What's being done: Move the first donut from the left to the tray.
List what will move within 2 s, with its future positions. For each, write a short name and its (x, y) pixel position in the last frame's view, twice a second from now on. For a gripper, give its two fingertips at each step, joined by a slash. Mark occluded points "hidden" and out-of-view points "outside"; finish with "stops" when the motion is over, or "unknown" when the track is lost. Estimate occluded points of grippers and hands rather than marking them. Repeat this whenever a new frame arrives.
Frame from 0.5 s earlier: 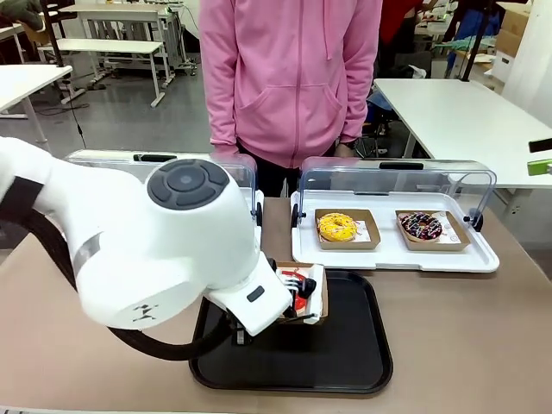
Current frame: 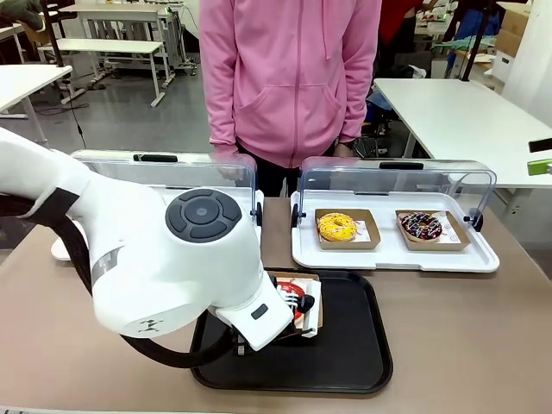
robot's left gripper: (255, 333)/(255, 332) (252, 350)/(254, 329) (253, 345)/(255, 319) (241, 339)/(244, 287) (240, 341)/(243, 289)

